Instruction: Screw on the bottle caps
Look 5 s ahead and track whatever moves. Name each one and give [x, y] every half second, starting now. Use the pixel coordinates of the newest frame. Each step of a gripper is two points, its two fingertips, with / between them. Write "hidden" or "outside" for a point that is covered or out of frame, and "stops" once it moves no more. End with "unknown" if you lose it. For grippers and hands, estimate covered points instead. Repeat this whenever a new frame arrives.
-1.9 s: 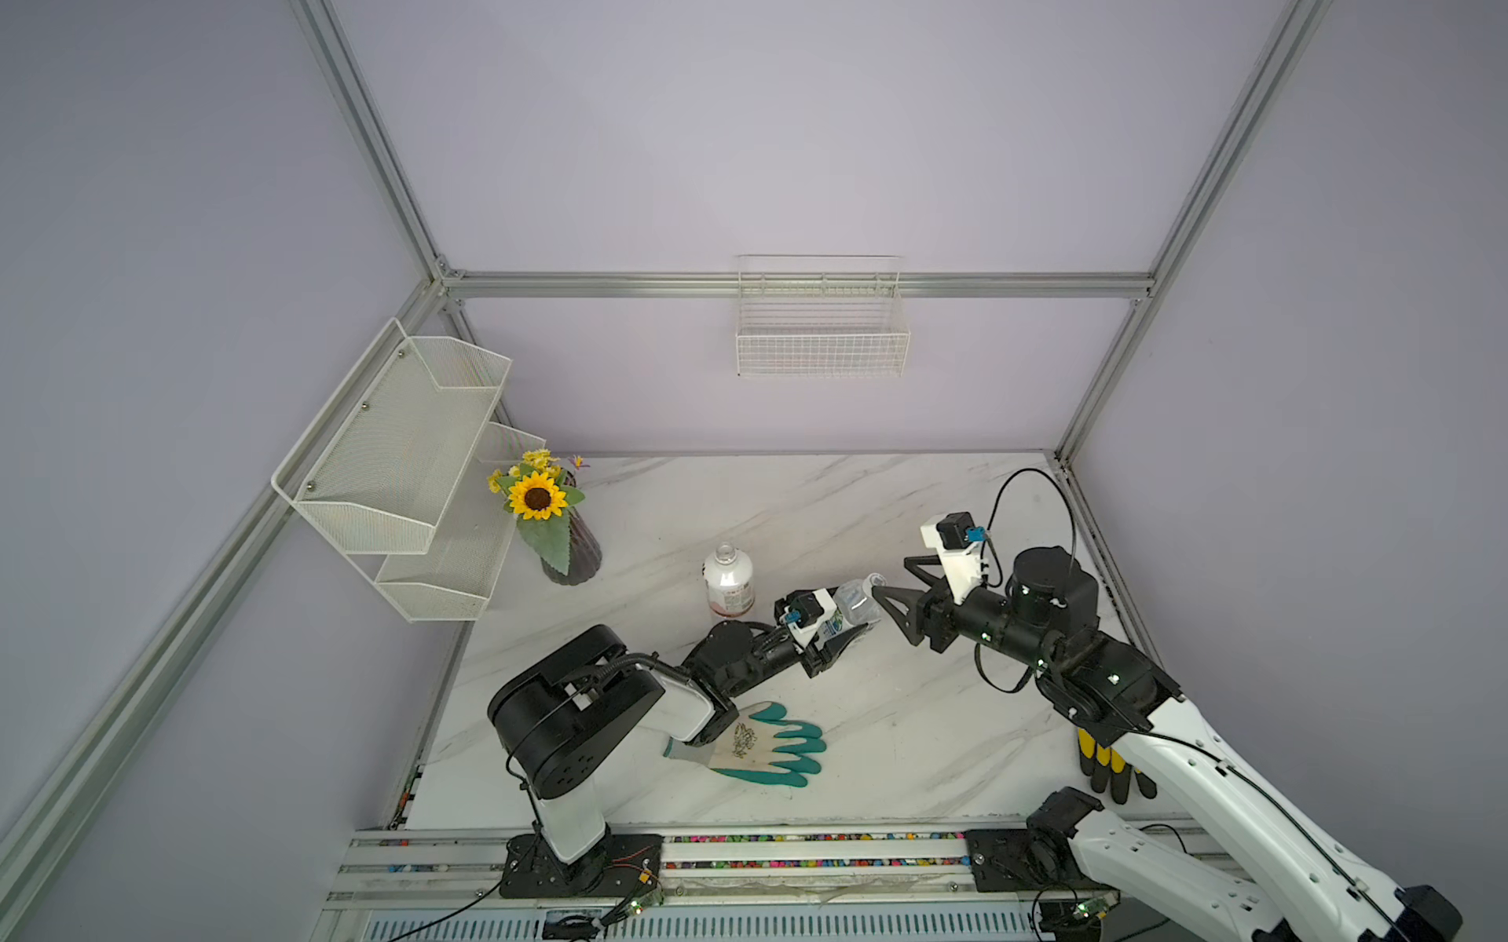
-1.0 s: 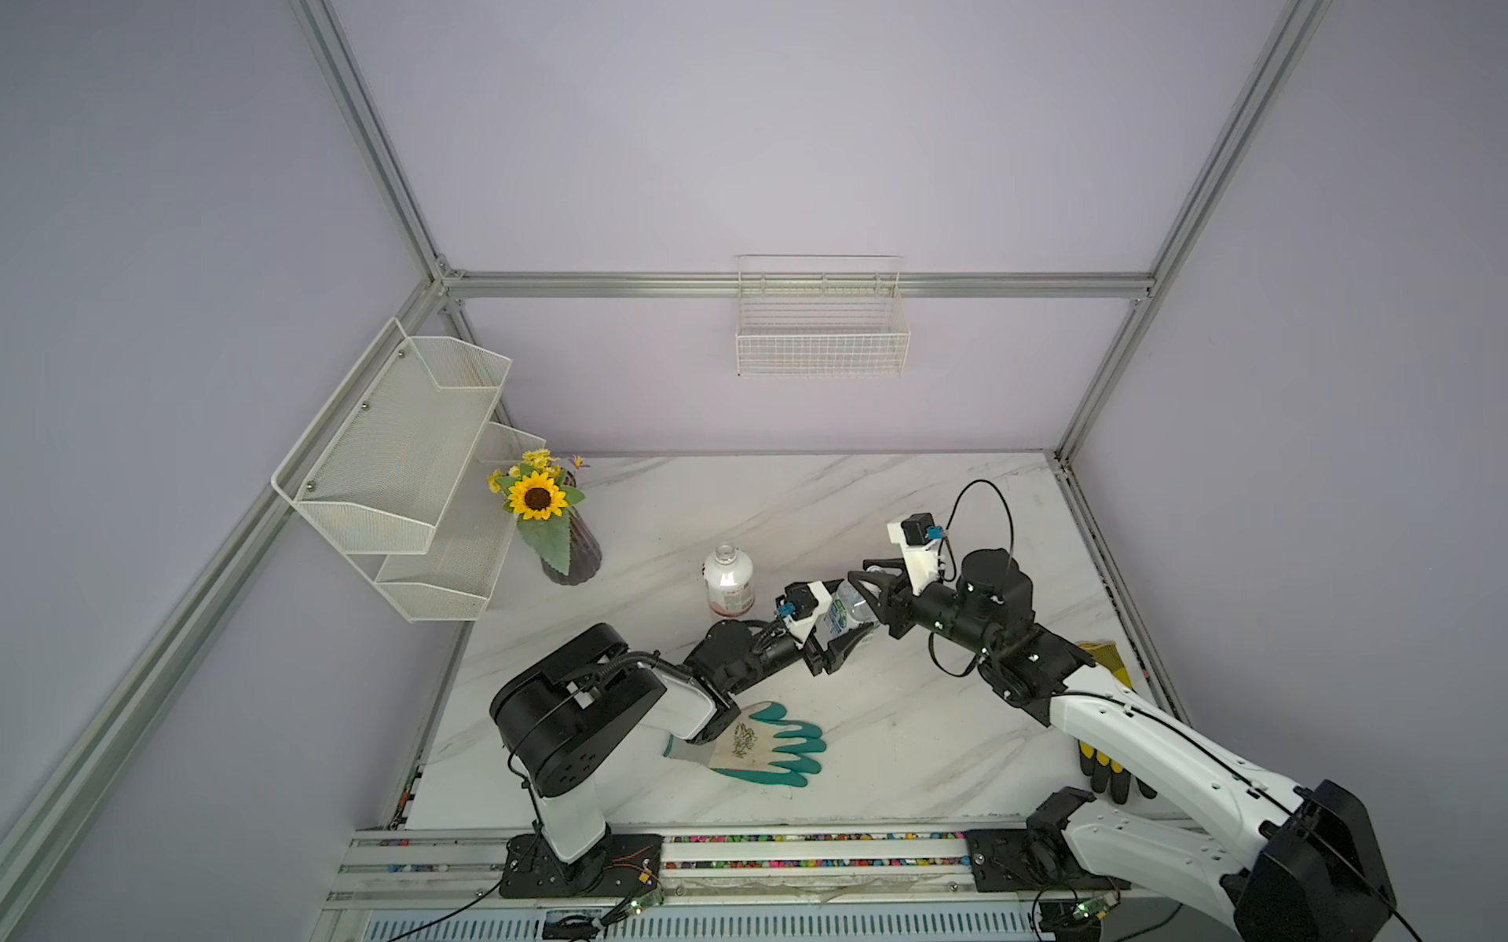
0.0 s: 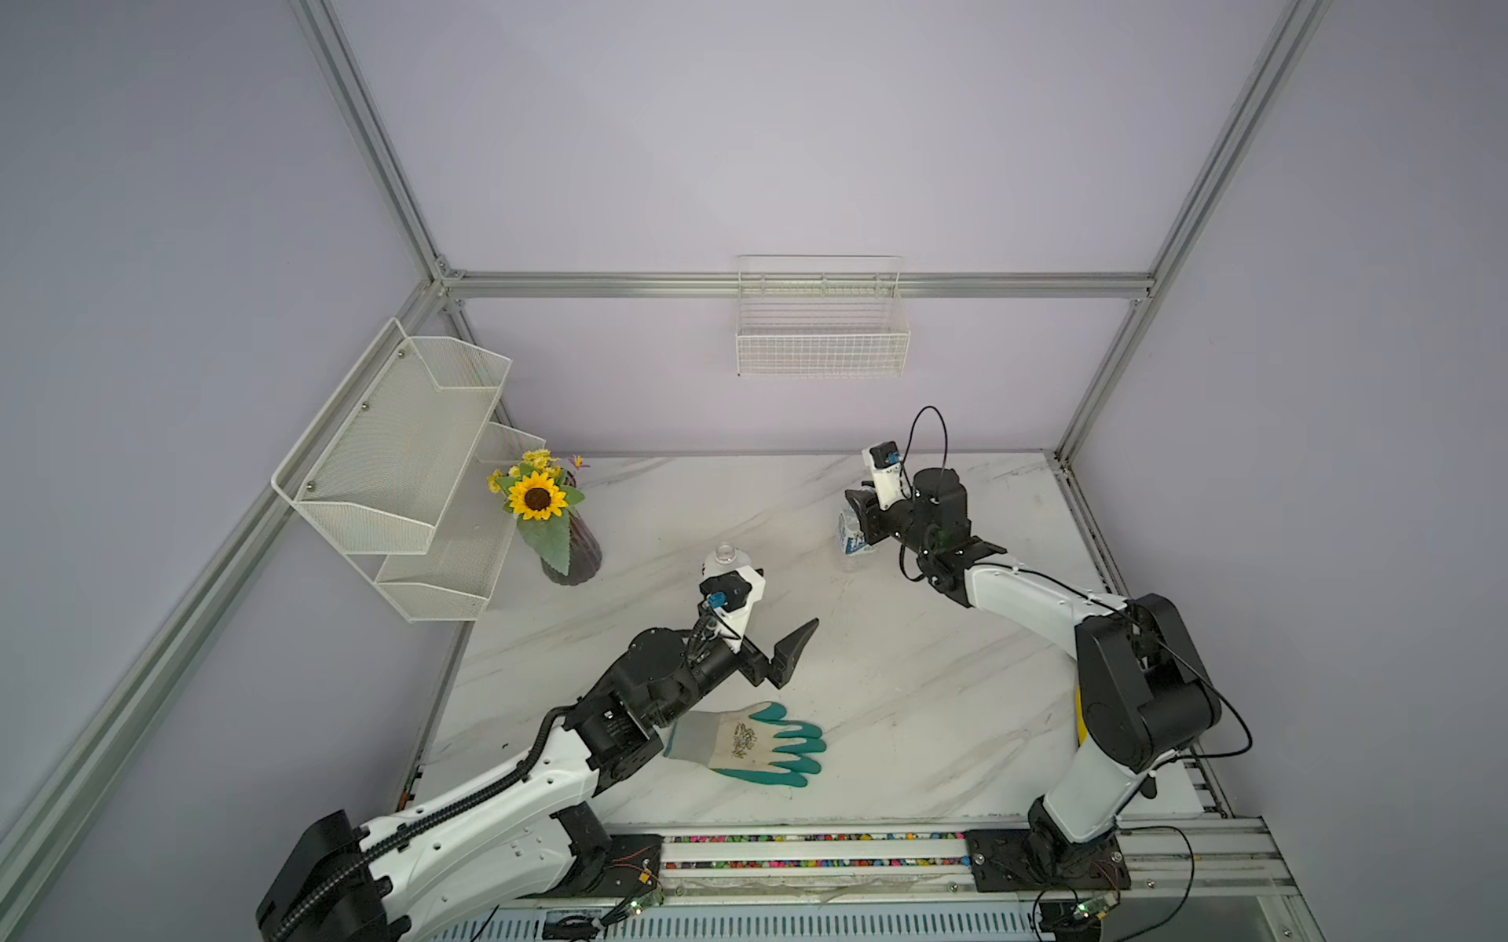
robot's left gripper: [762, 572]/[815, 619] [720, 574]/[779, 608] [715, 574]/[774, 606] [716, 574]/[775, 606] [687, 589]/[744, 611] [683, 586]/[735, 614] [699, 549]/[746, 586] [712, 549]/[754, 586] stops
robot's right gripper: [848, 492]/[862, 485] [841, 491]/[861, 481] [845, 491]/[869, 481] [855, 489]/[884, 480] [874, 482]/[915, 465] [832, 561]/[866, 531] [814, 584]/[845, 552] [801, 603]/[829, 570] [781, 639]/[806, 607] [780, 662]/[799, 640] [787, 652]/[799, 640]

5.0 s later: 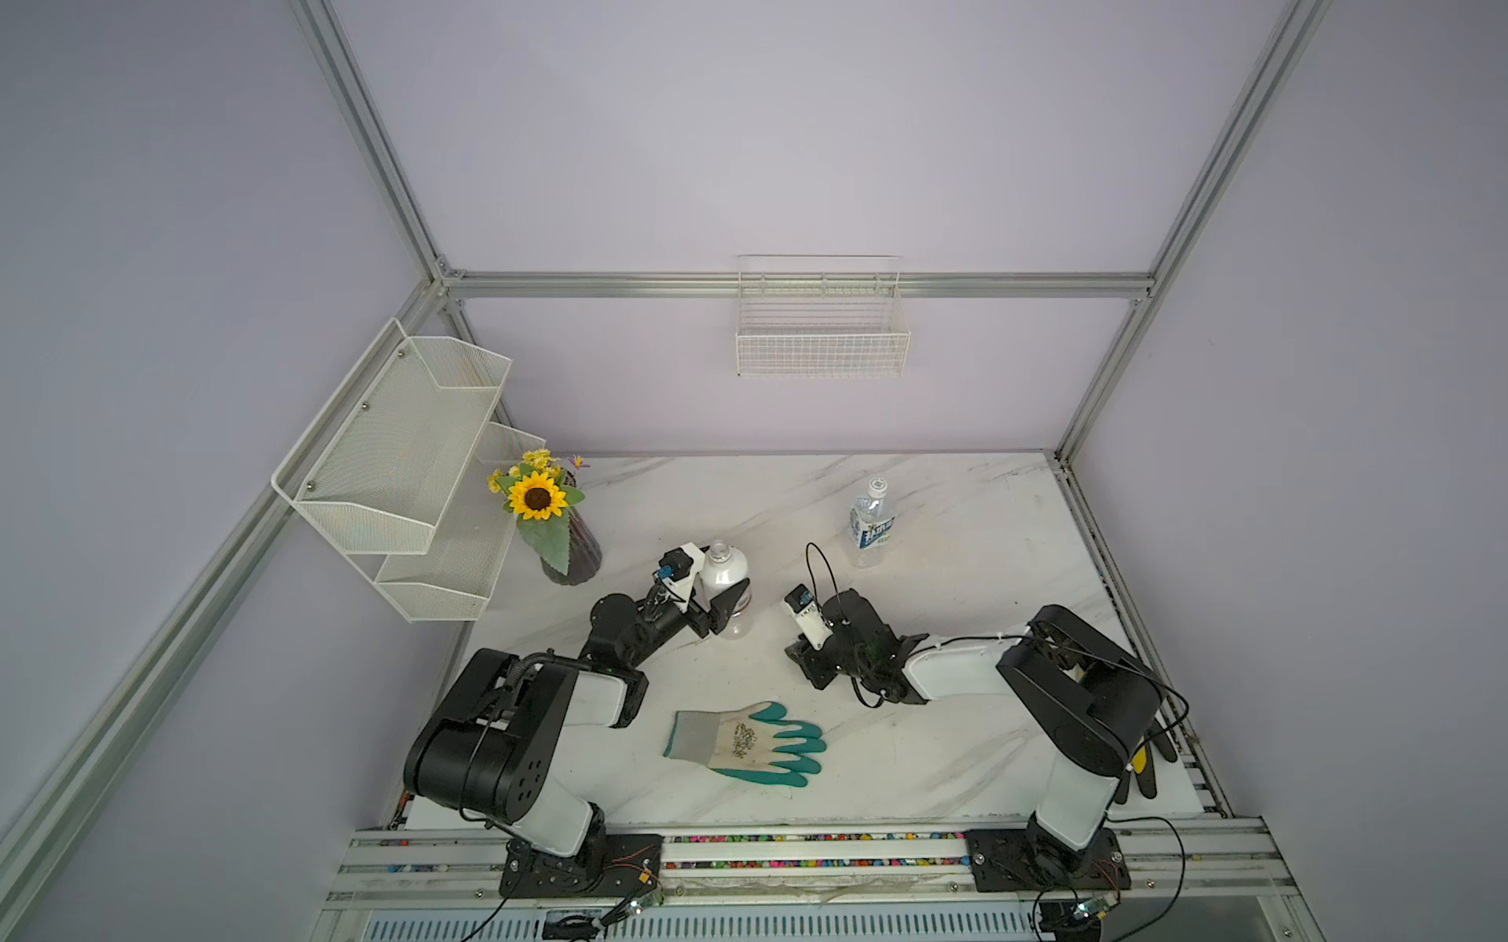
white bottle with red stripe: [728, 589] [782, 608] [839, 631] stops
robot's left gripper: [713, 550]/[747, 580] [778, 568]/[801, 608] [844, 590]/[861, 638] [842, 589]/[860, 638] [839, 584]/[860, 635] [828, 581]/[851, 637] [824, 592]/[846, 645] stops
robot's right gripper: [788, 652]/[801, 640] [860, 666]/[876, 665] [882, 666]/[903, 672] [863, 661]/[915, 668] [872, 635]/[929, 638] [877, 643]/[935, 642] [873, 639]/[928, 639] [877, 654]/[913, 655] [875, 665]/[905, 663] stops

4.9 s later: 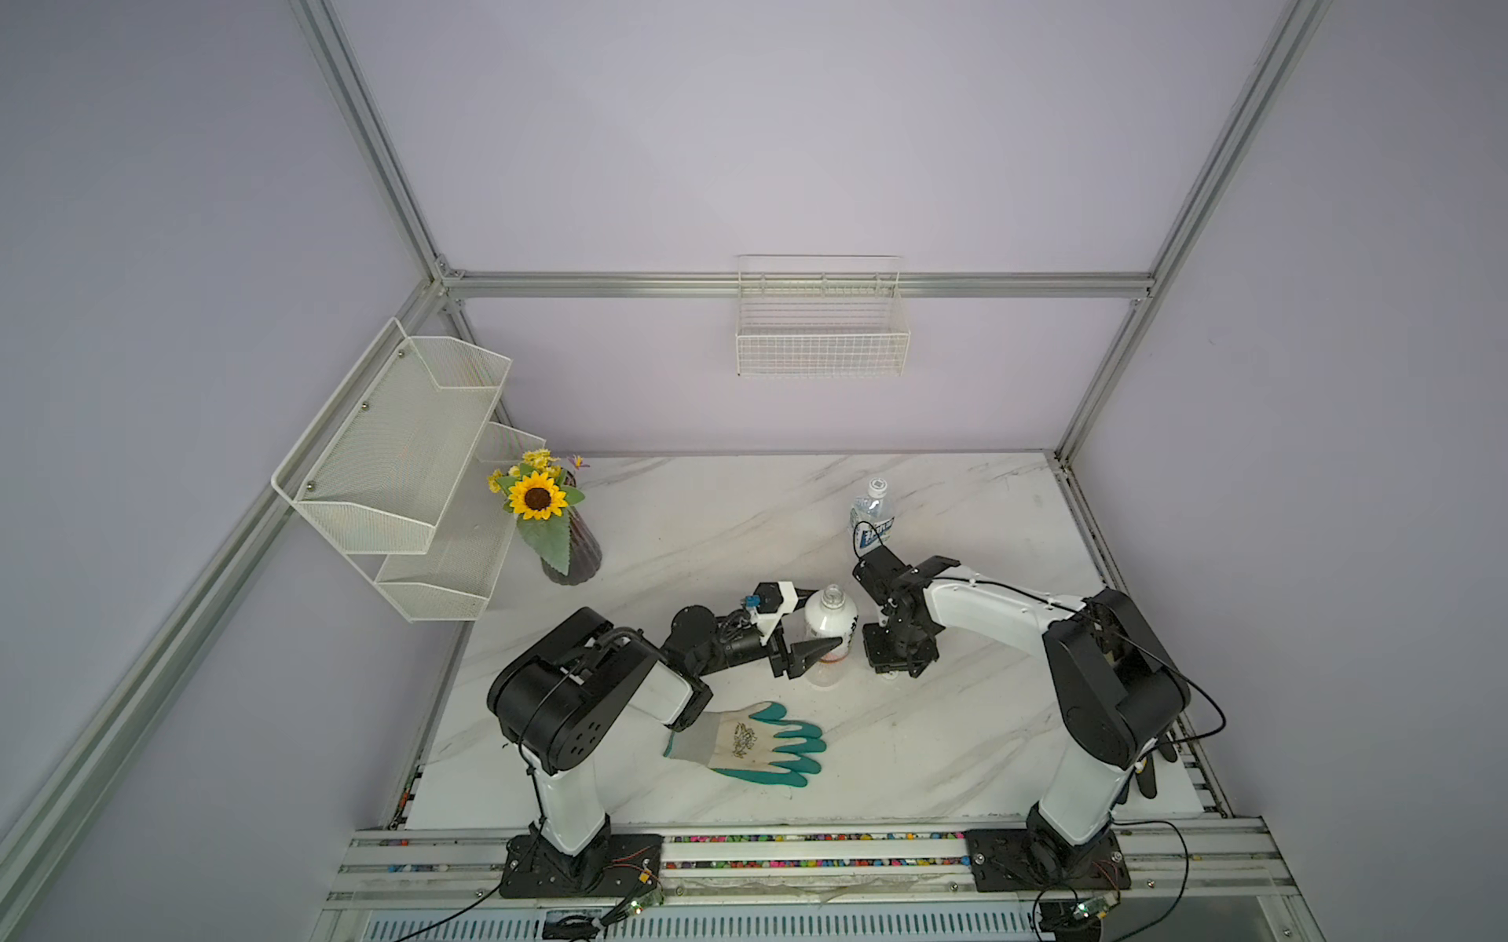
white bottle with red stripe: [829, 631] [829, 631] [840, 636] [859, 644] stops
white bottle cap: hidden hidden hidden [903, 628] [906, 619] [894, 615] [883, 617] [881, 614] stops
robot's left gripper: [823, 596]/[840, 639] [823, 597]/[840, 639] [830, 600]/[844, 643] [860, 610]/[871, 656] [867, 613]/[877, 661] stops
robot's right gripper: [879, 668]/[899, 667] [879, 669]/[900, 667] [887, 665]/[907, 663] [900, 617]/[922, 615] [895, 606]/[915, 605] [881, 609]/[899, 606] [872, 615]/[891, 612] [871, 612]/[890, 609] stops

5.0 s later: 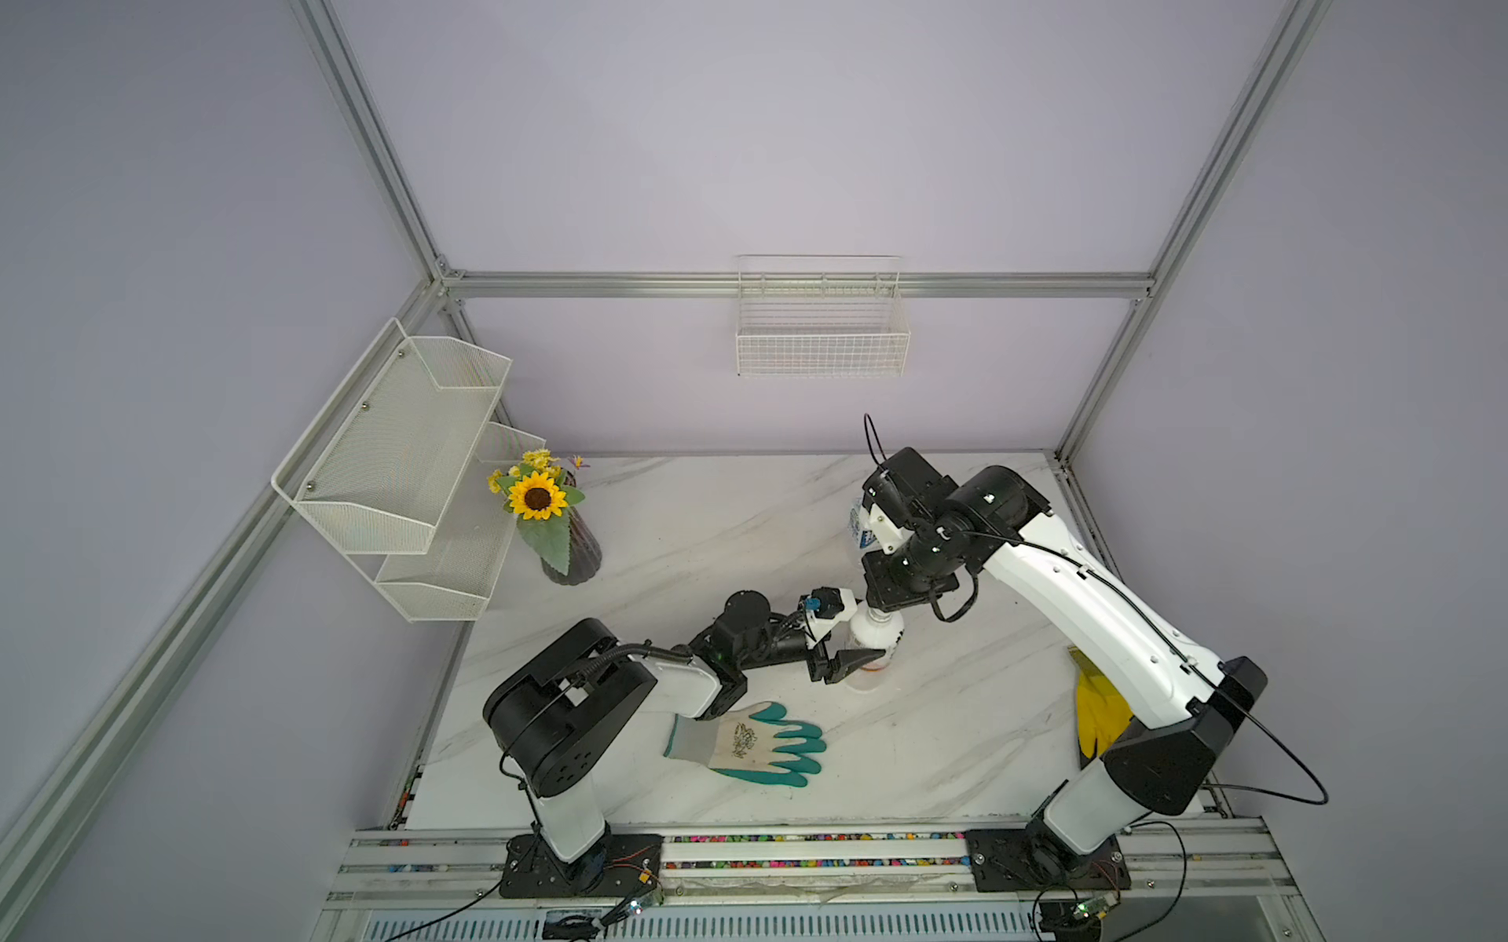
robot's right gripper: [869, 602]/[887, 598] [868, 600]/[886, 596] [869, 596]/[888, 591] [870, 594]/[890, 590] [872, 595]/[892, 591] [871, 594]/[891, 590] [867, 600]/[893, 595] [865, 602]/[914, 592] [882, 567]/[933, 563] [883, 581]/[933, 577] [885, 584]/[934, 580]

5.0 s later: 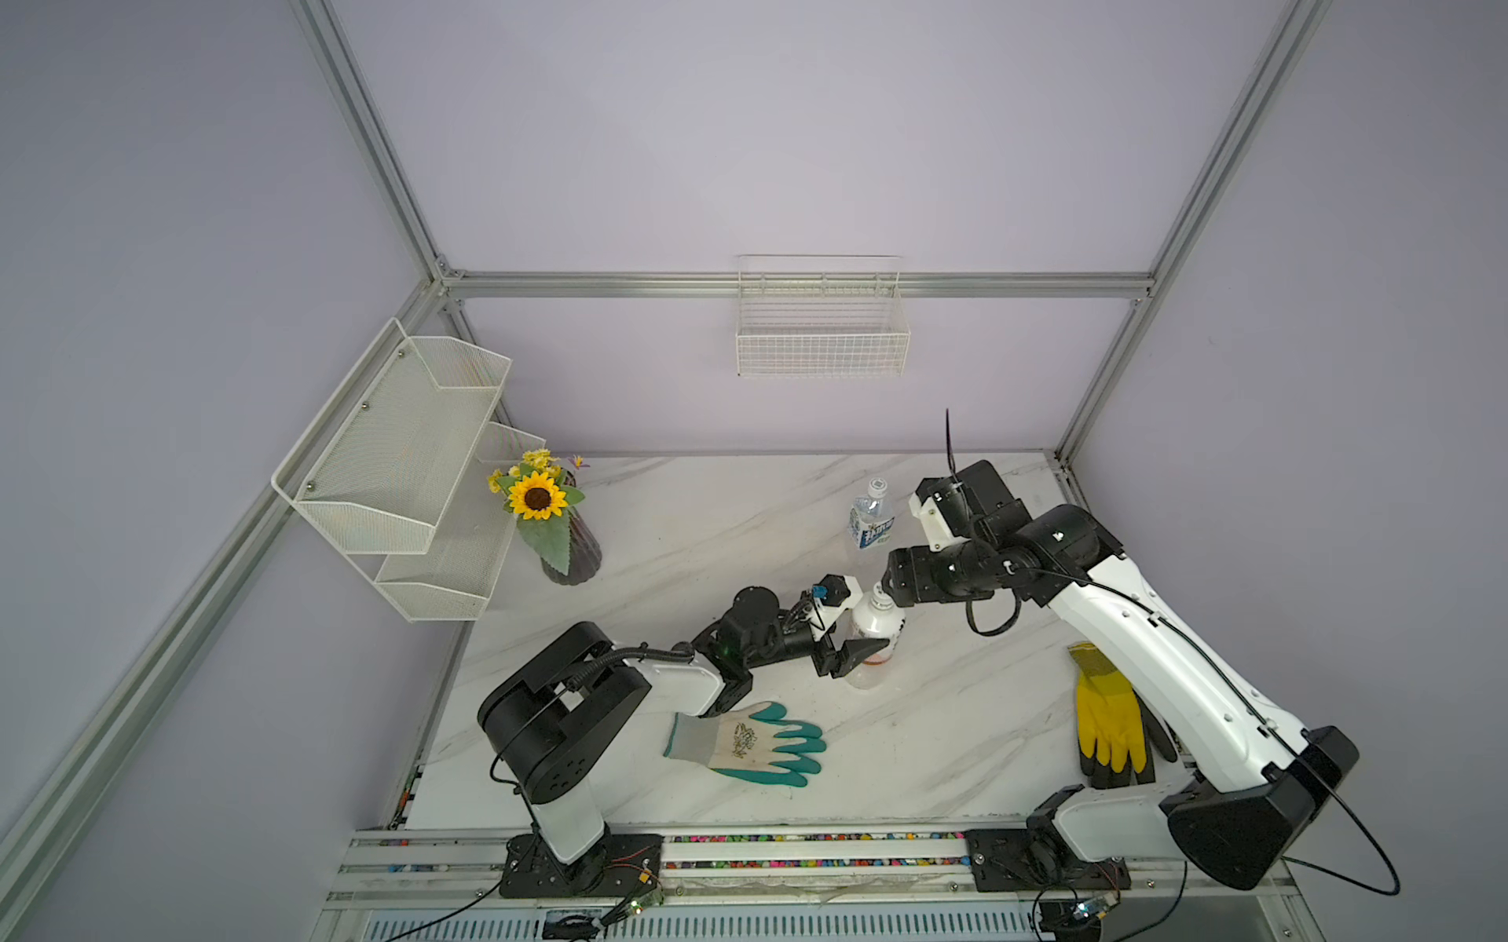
robot's right gripper: [885, 584]/[935, 581] [883, 591]/[931, 589] [886, 590]/[934, 591] [888, 590]/[935, 590] [903, 546]/[959, 537] [887, 589]/[926, 547] [866, 628]/[881, 580] [853, 626]/[864, 575] [855, 636]/[863, 585] [858, 640]/[867, 590] [867, 660]/[871, 610]

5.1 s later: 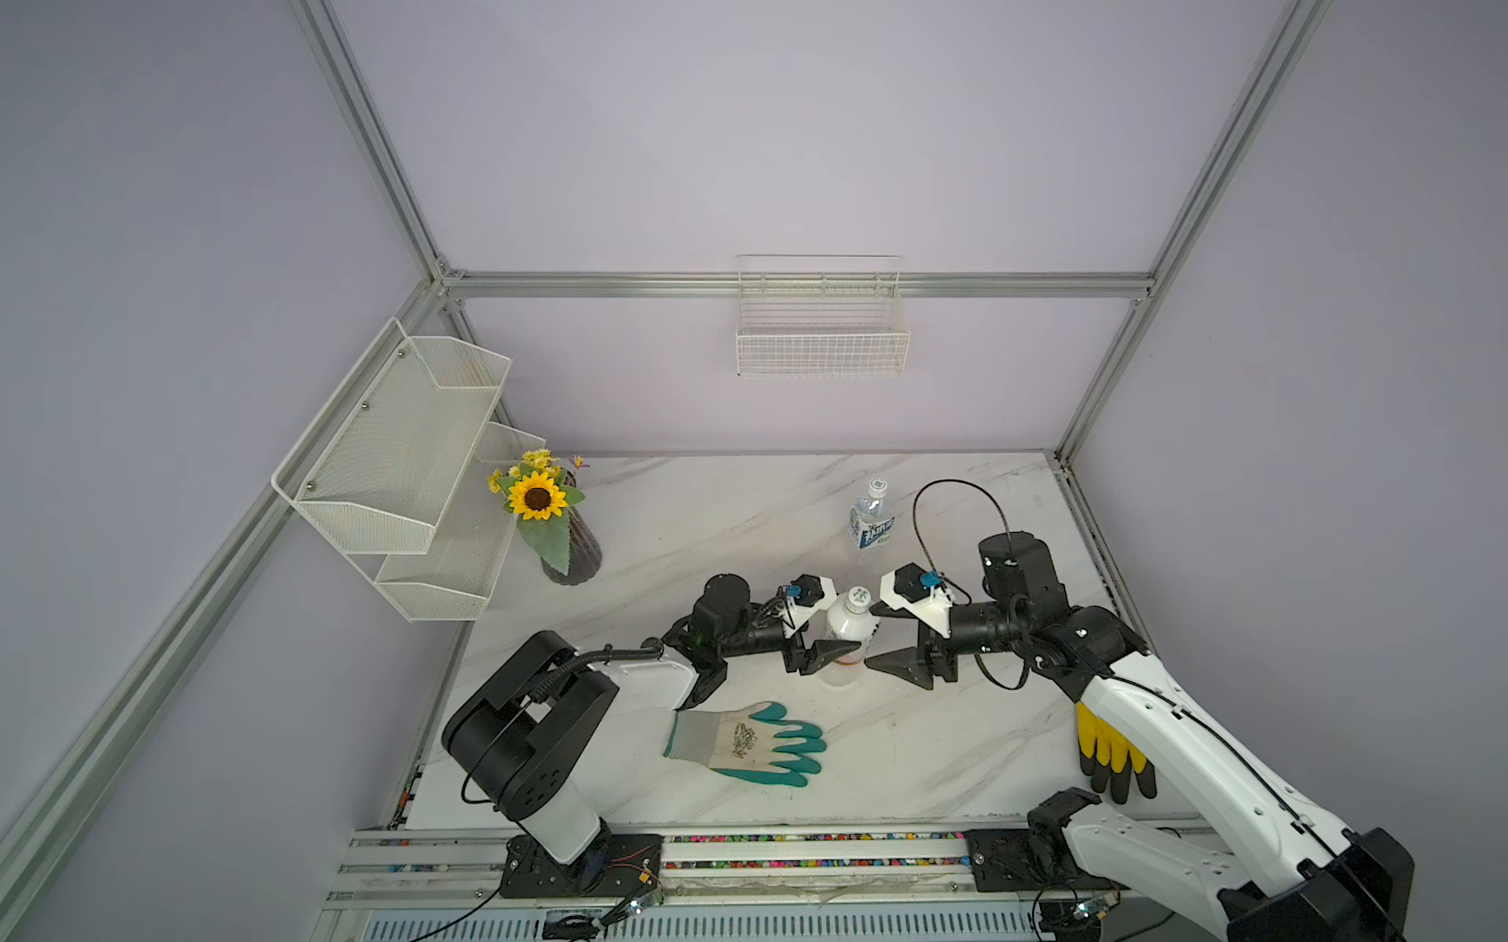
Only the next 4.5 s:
robot's right gripper: [867, 662]/[872, 612] [856, 621]/[869, 572] [856, 629]/[866, 583] [861, 638]/[870, 591] [859, 631]/[872, 586] [860, 639]/[871, 594] [863, 662]/[868, 620] [880, 598]/[894, 560] [856, 610]/[864, 571] [849, 620]/[853, 588]

